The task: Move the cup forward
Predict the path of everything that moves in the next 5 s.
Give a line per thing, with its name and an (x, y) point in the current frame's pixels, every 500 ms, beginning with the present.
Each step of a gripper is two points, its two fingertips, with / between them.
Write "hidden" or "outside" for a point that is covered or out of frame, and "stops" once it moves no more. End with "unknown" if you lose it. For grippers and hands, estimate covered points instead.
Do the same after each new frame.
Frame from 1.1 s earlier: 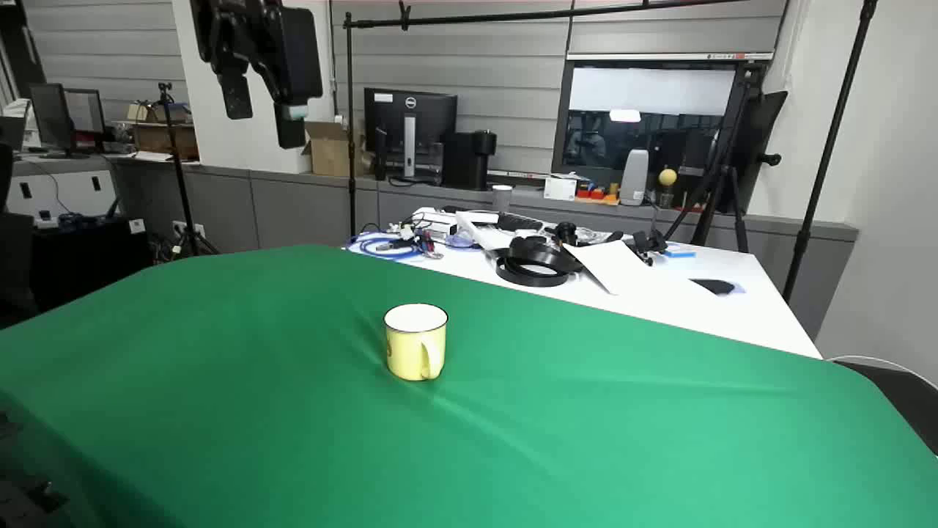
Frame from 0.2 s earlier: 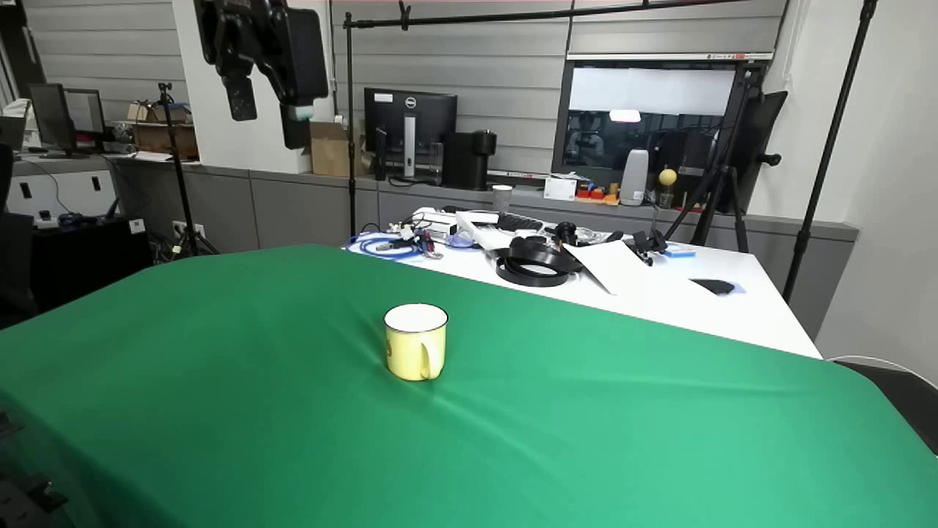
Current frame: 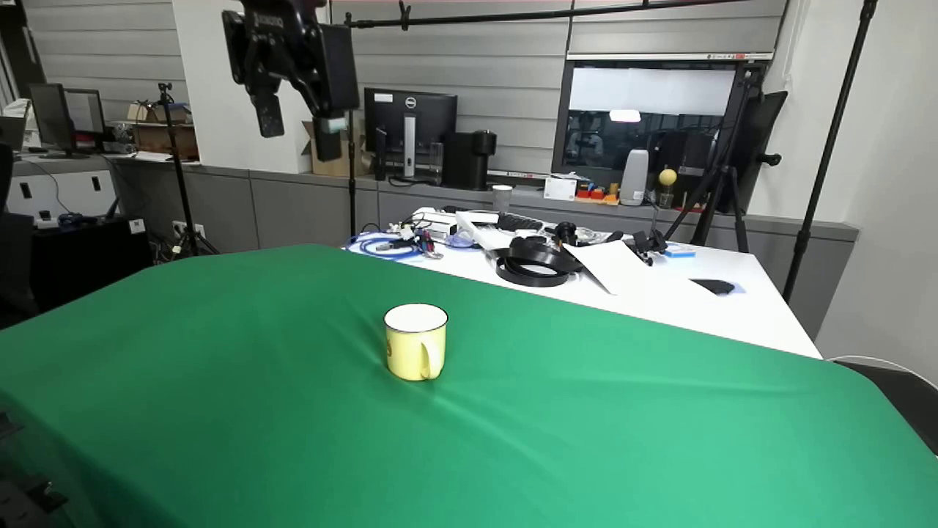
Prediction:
yellow mug: (416, 342) (416, 342) (416, 342) (416, 342) (416, 342) (416, 342) (416, 342) (418, 340) (410, 333) (413, 325) (438, 309)
gripper: (329, 154)/(275, 132) (390, 220)/(334, 202) (399, 233)/(341, 217) (436, 282)/(377, 270) (455, 294)/(398, 286) (455, 314)/(398, 303) (477, 322)/(423, 312) (469, 331)/(432, 324) (442, 330)/(432, 328) (439, 326)/(433, 325) (466, 306)/(460, 306)

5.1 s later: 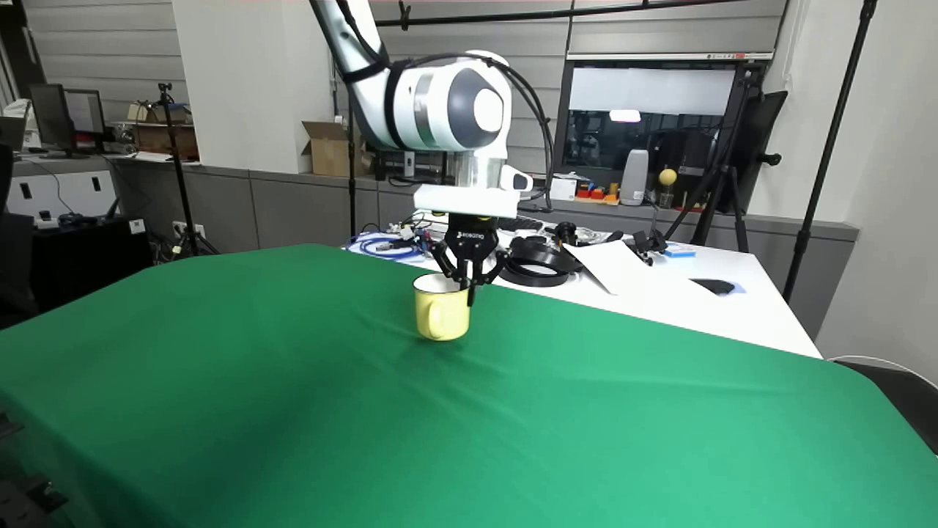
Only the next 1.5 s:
yellow mug: (441, 307) (460, 320) stops
gripper: (470, 305)/(465, 304) (489, 319)/(483, 318) (504, 311)/(476, 305) (509, 283)/(460, 274)

